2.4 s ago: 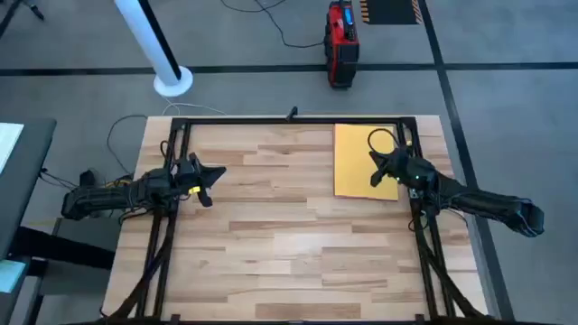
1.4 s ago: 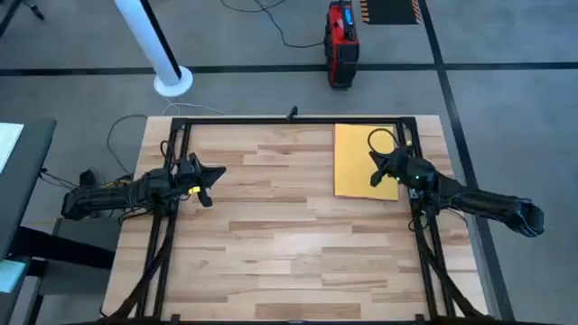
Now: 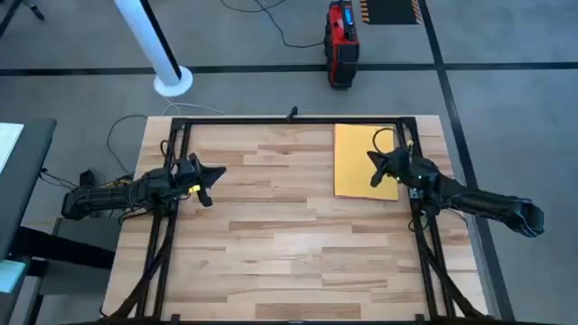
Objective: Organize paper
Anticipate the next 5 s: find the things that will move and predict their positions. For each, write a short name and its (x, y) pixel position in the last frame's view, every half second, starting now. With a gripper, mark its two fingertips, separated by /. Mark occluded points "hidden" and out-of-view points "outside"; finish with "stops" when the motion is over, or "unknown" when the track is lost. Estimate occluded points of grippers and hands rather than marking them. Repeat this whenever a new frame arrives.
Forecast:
yellow paper sheet: (366, 161) (366, 161) (366, 161) (366, 161) (367, 160) (362, 159) (338, 161) (317, 162) (299, 159) (275, 161) (275, 165)
left gripper: (226, 170)/(226, 168) (227, 171)/(227, 169) (228, 175)/(228, 173) (228, 180)/(228, 178) (228, 180)/(228, 178) (229, 180)/(229, 178) (230, 180)/(230, 178) (232, 181)/(232, 179) (237, 182)/(237, 180) (243, 182)/(243, 180) (255, 185)/(255, 183)
right gripper: (367, 153)/(368, 152) (354, 181)/(354, 180) (348, 194)/(350, 185) (341, 196)/(341, 183) (342, 191)/(342, 187) (341, 190)/(341, 188) (325, 193)/(325, 192) (309, 195)/(309, 193) (291, 193)/(291, 191) (271, 196)/(271, 192) (279, 200)/(277, 190)

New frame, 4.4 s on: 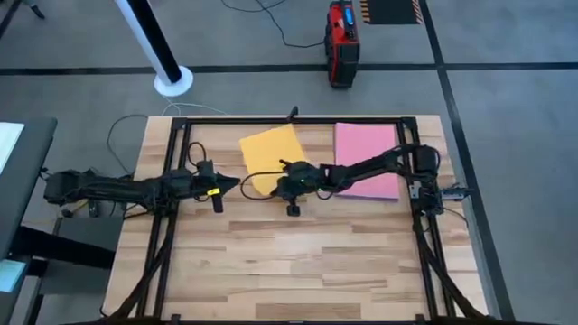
yellow paper sheet: (275, 161) (275, 165) (275, 166) (267, 167) (247, 165) (242, 165) (236, 165) (232, 165) stops
left gripper: (240, 181)/(240, 180) (252, 184)/(252, 182) (261, 192)/(261, 190) (252, 194)/(252, 191) (231, 190)/(231, 189) (227, 190)/(227, 189) (222, 190)/(222, 189) (218, 190)/(218, 188) (221, 190)/(221, 188) (226, 190)/(226, 188) (226, 190)/(226, 189)
right gripper: (270, 195)/(270, 192) (277, 199)/(276, 190) (297, 196)/(296, 184) (308, 191)/(308, 181) (306, 190)/(306, 180) (307, 189)/(307, 179) (308, 188)/(308, 178) (309, 188)/(309, 177) (321, 192)/(321, 181) (338, 197)/(338, 185) (341, 193)/(341, 184)

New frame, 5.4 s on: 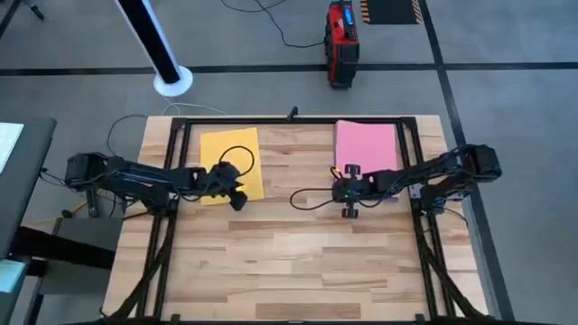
pink paper sheet: (366, 159) (360, 164) (345, 173) (340, 174) (340, 175) (335, 175) (326, 175) (325, 175) (325, 175) (322, 174) (313, 172)
right gripper: (340, 188)/(340, 186) (333, 190)/(333, 188) (308, 193)/(307, 188) (296, 196)/(295, 186) (305, 178)/(308, 170) (310, 169)/(312, 164) (305, 170)/(307, 166) (306, 168)/(309, 164) (307, 165)/(310, 161) (304, 161)/(306, 158) (297, 160)/(299, 157)

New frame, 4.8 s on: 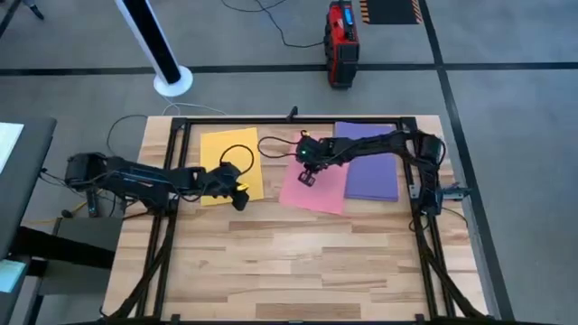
pink paper sheet: (316, 172) (308, 172) stops
left gripper: (229, 193)/(229, 191) (226, 198)/(226, 196) (220, 199)/(220, 197) (219, 199)/(219, 197) (221, 197)/(221, 195) (225, 195)/(225, 194) (227, 189)/(227, 187) (228, 182)/(228, 180) (228, 178)/(228, 177) (228, 177)/(228, 175) (244, 171)/(244, 169)
right gripper: (301, 160)/(303, 157) (292, 161)/(294, 158) (292, 164)/(294, 162) (290, 164)/(291, 161) (289, 164)/(291, 162) (289, 166)/(291, 163) (292, 169)/(293, 167) (295, 174)/(296, 171) stops

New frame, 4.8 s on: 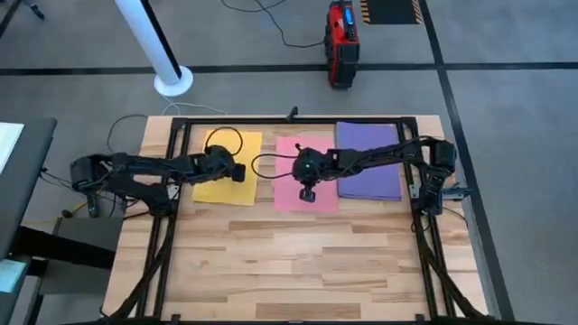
pink paper sheet: (306, 173) (306, 173) (307, 173) (305, 172) (303, 170) (300, 169) (298, 169) stops
left gripper: (230, 176)/(230, 174) (265, 163)/(265, 161) (291, 177)/(291, 174) (287, 175)/(287, 173) (283, 173)/(283, 171) (280, 172)/(280, 170) (277, 172)/(277, 170) (275, 173)/(275, 171) (275, 173)/(275, 172) (282, 172)/(282, 170) (287, 166)/(287, 164)
right gripper: (297, 176)/(298, 173) (298, 172)/(299, 169) (319, 175)/(320, 172) (324, 177)/(325, 174) (329, 178)/(329, 175) (331, 178)/(331, 176) (331, 178)/(331, 175) (331, 178)/(332, 176) (331, 178)/(332, 175) (329, 178)/(329, 175) (331, 183)/(331, 181)

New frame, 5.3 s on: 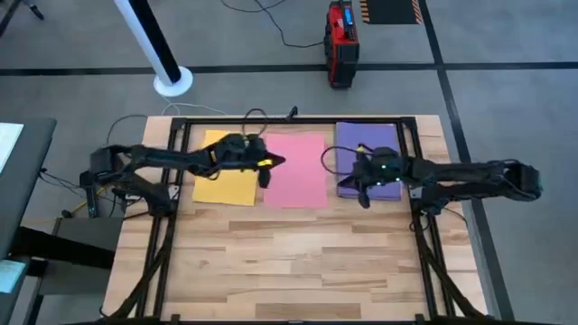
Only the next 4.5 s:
purple paper sheet: (368, 160) (368, 160) (368, 160) (368, 159) (368, 161) (364, 179) (371, 207) (375, 228) stops
left gripper: (285, 161)/(285, 159) (275, 165)/(275, 163) (264, 170)/(264, 168) (262, 171)/(262, 169) (261, 172)/(261, 171) stops
right gripper: (337, 186)/(338, 183) (340, 190)/(340, 183) (343, 194)/(343, 183) (342, 190)/(342, 186) (341, 190)/(341, 189) (349, 218)/(348, 217) (357, 252)/(355, 251) (366, 275)/(363, 274) (373, 272)/(365, 269) (374, 246)/(366, 240)

